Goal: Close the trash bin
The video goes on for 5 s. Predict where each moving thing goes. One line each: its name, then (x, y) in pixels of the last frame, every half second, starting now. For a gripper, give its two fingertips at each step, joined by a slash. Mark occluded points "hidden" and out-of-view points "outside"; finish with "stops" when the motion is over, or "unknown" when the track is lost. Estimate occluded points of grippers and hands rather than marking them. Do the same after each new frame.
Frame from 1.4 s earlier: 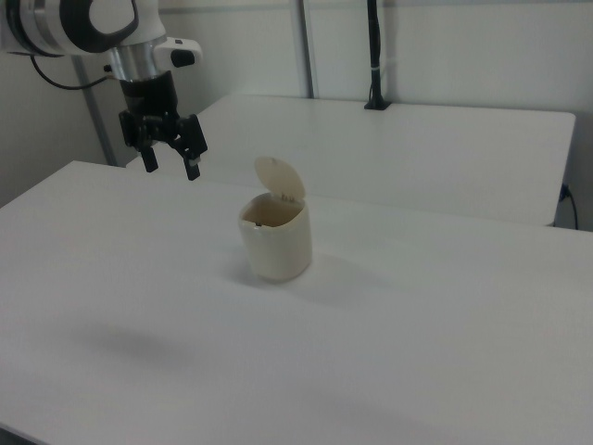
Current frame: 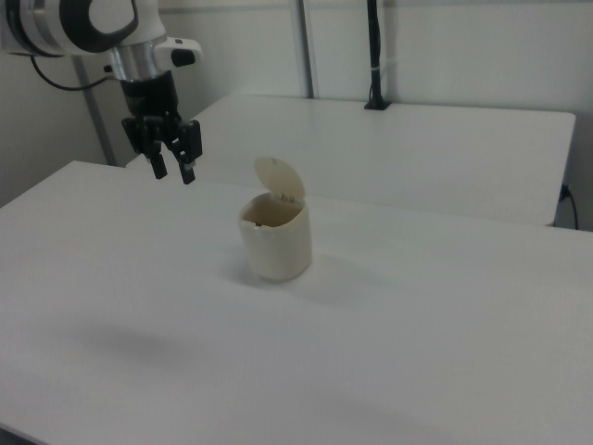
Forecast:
cream trash bin lid: (280, 179) (280, 179) (280, 179) (280, 179) (280, 179) (280, 180) (276, 187) (273, 194) (273, 200) (273, 205) (272, 210)
gripper: (191, 180)/(164, 176) (178, 181)/(178, 181) (197, 172)/(197, 172) (237, 150)/(236, 150) (271, 139)/(271, 139) (287, 145)/(287, 145) (284, 165)/(284, 165) (271, 187)/(270, 187) (269, 212)/(268, 212) (268, 214)/(268, 214) (254, 206)/(253, 206)

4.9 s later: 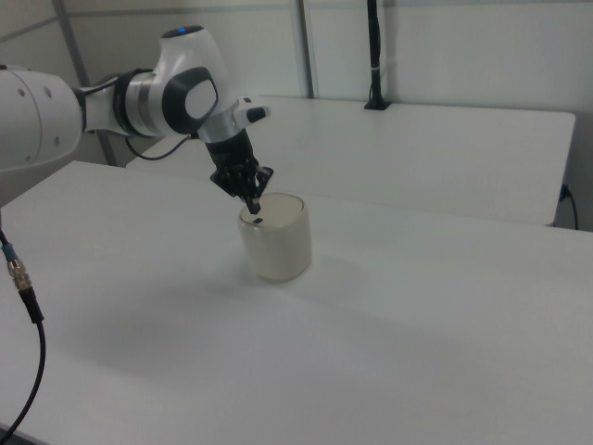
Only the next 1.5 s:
gripper: (258, 211)/(257, 211) (221, 191)/(220, 191) (184, 183)/(182, 183) (177, 188)/(157, 185)

